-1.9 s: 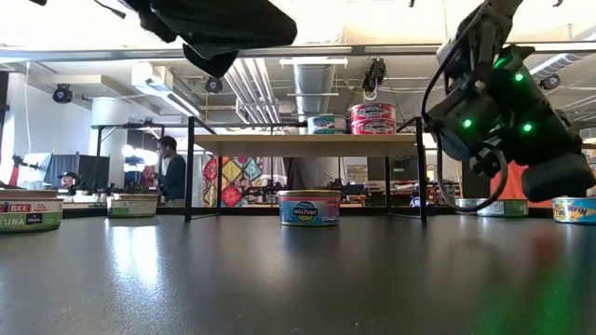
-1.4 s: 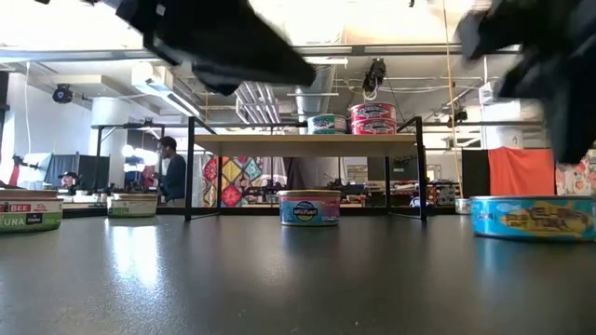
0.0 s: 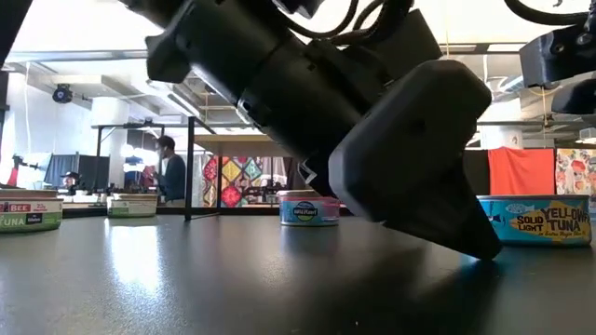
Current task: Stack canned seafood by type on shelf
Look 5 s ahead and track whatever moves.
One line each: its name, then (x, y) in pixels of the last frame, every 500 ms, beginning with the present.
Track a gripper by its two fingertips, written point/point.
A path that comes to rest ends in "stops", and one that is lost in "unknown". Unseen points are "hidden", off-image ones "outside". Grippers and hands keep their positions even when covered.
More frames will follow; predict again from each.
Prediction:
blue yellowfin tuna can: (532, 221) (532, 221) (523, 221) (507, 221) (508, 221) (439, 168) (370, 114) (336, 100) (326, 114) (322, 122) (322, 125)
left gripper: (496, 253)/(441, 233) (499, 245)/(436, 235) (505, 241)/(452, 233) (532, 238)/(482, 230) (537, 236)/(488, 230) (461, 177)/(425, 176) (385, 118)/(363, 121) (348, 101)/(331, 107) (336, 113)/(319, 118) (329, 124)/(309, 127) (325, 130)/(304, 131)
right gripper: outside (592, 210)/(588, 200) (579, 213)/(565, 196) (569, 221)/(555, 201) (570, 222)/(556, 201) (491, 134)/(481, 120) (412, 46)/(406, 40) (366, 32)/(362, 29) (342, 67)/(338, 64) (329, 101)/(325, 98) (328, 116)/(324, 113)

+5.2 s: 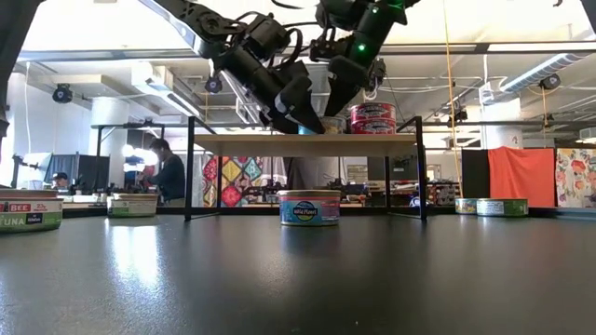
left gripper: (323, 131)/(303, 132) (317, 132)/(300, 132) (311, 133)/(298, 132) (313, 129)/(299, 128) (317, 123)/(302, 124) (321, 117)/(305, 119) (319, 117)/(304, 119) (318, 118)/(303, 118) (319, 117)/(303, 117) (325, 94)/(305, 95) (343, 29)/(332, 45)
right gripper: (329, 117)/(325, 114) (329, 117)/(325, 114) (330, 116)/(326, 114) (335, 115)/(331, 113) (341, 114)/(337, 112) (347, 113)/(343, 110) (349, 116)/(346, 114) (350, 119)/(346, 117) (351, 121)/(347, 118) (363, 96)/(359, 92) (431, 54)/(426, 51)

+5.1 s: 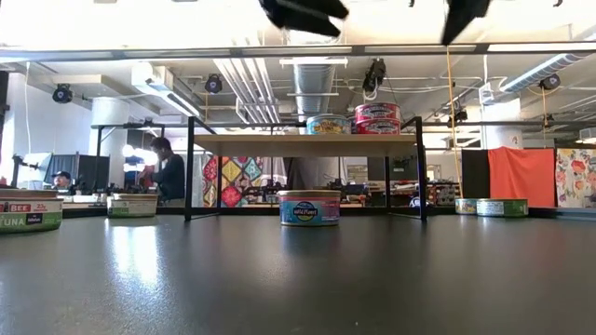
blue yellowfin tuna can: (471, 207) (471, 207) (471, 207) (471, 207) (471, 207) (471, 207) (473, 207) (475, 207) (490, 207) (505, 208) (504, 210)
green and white can: (503, 207) (503, 207) (503, 207) (503, 207) (503, 207) (503, 207) (505, 207) (507, 207) (531, 209) (557, 210) (575, 210)
left gripper: (347, 14)/(339, 33) (290, 27)/(278, 37) (233, 40)/(218, 41) (202, 42)/(197, 48) (188, 38)/(202, 56) (179, 39)/(208, 62) (177, 67)/(204, 77) (175, 98)/(198, 94) (175, 99)/(197, 96) (163, 65)/(182, 63) (138, 14)/(160, 7)
right gripper: (447, 45)/(442, 42) (457, 88)/(452, 86) (467, 132)/(463, 130) (467, 153)/(462, 151) (459, 158)/(455, 156) (456, 170)/(452, 167) (469, 185)/(462, 183) (481, 197)/(471, 196) (498, 199)/(490, 198) (511, 198)/(504, 198) (496, 186)/(489, 186)

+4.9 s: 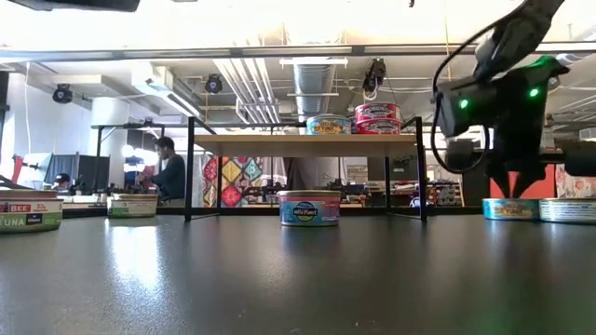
blue yellowfin tuna can: (511, 209) (477, 213) (456, 215) (456, 215) (456, 215) (456, 215) (414, 216) (386, 216) (311, 217) (309, 218) (350, 217)
left gripper: (136, 6)/(151, 0) (145, 50)/(197, 37) (176, 98)/(233, 68) (201, 121)/(242, 77) (230, 161)/(237, 112) (257, 167)/(240, 147) (252, 183)/(237, 182) (259, 217)/(246, 208) (259, 228)/(255, 217) (266, 215)/(261, 209) (307, 242)/(299, 218)
right gripper: (515, 198)/(508, 198) (422, 139)/(415, 136) (439, 94)/(432, 90) (549, 123)/(543, 120) (578, 173)/(571, 170) (537, 195)/(531, 191) (482, 190)/(476, 184) (444, 200)/(439, 193) (349, 195)/(343, 190) (386, 224)/(377, 217) (400, 235)/(396, 225)

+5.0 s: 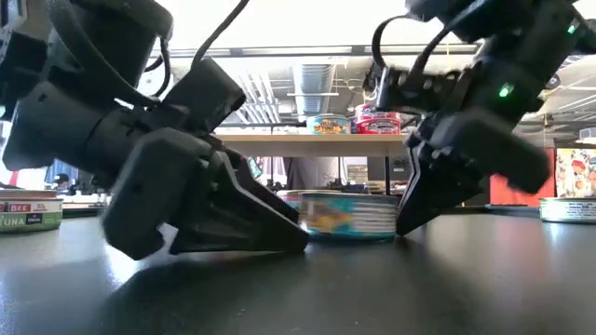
blue yellowfin tuna can: (350, 217) (352, 218) (355, 218) (358, 218) (358, 218) (359, 219) (369, 210) (351, 123) (330, 68) (329, 90) (335, 104)
left gripper: (307, 242)/(299, 218) (282, 225)/(273, 208) (297, 223)/(289, 205) (321, 226)/(312, 203) (345, 235)/(324, 201) (354, 234)/(330, 202) (383, 223)/(353, 201) (367, 127)/(338, 128) (343, 66)/(319, 79) (339, 90)/(318, 97) (345, 105)/(324, 109)
right gripper: (400, 235)/(396, 225) (416, 222)/(407, 214) (424, 226)/(415, 217) (427, 232)/(417, 221) (413, 227)/(403, 209) (411, 228)/(390, 201) (423, 226)/(399, 191) (418, 138)/(403, 120) (395, 62)/(388, 58) (354, 55)/(350, 51) (333, 72)/(329, 68)

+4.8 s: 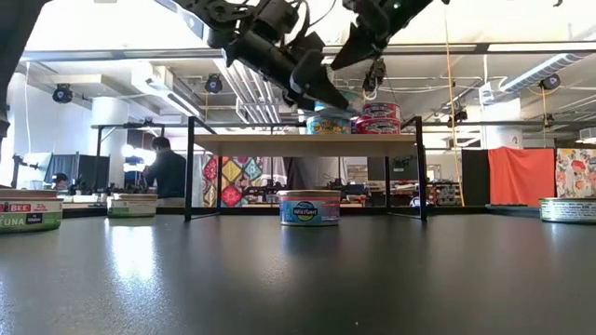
blue yellowfin tuna can: (329, 125) (329, 125) (329, 125) (328, 125) (329, 125) (330, 125) (330, 124) (328, 124) (315, 124) stops
blue yellowfin tuna can: (338, 103) (332, 104) (328, 108) (328, 108) (329, 108) (330, 108) (330, 106) (323, 104) (312, 93) (308, 59) (293, 88)
left gripper: (348, 104)/(327, 109) (341, 105)/(320, 110) (338, 111)/(317, 115) (338, 112)/(317, 116) (340, 112)/(317, 116) (340, 111)/(318, 116) (340, 110)/(318, 114) (332, 108)/(310, 112) (319, 87)/(298, 94) (313, 49)/(294, 64) (300, 81)/(278, 90)
right gripper: (334, 70)/(331, 66) (331, 74)/(327, 71) (332, 96)/(328, 92) (329, 98)/(325, 95) (329, 98)/(325, 94) (330, 98)/(325, 94) (331, 97)/(327, 93) (331, 96)/(326, 91) (330, 110)/(326, 107) (330, 113)/(326, 111) (328, 88)/(324, 85)

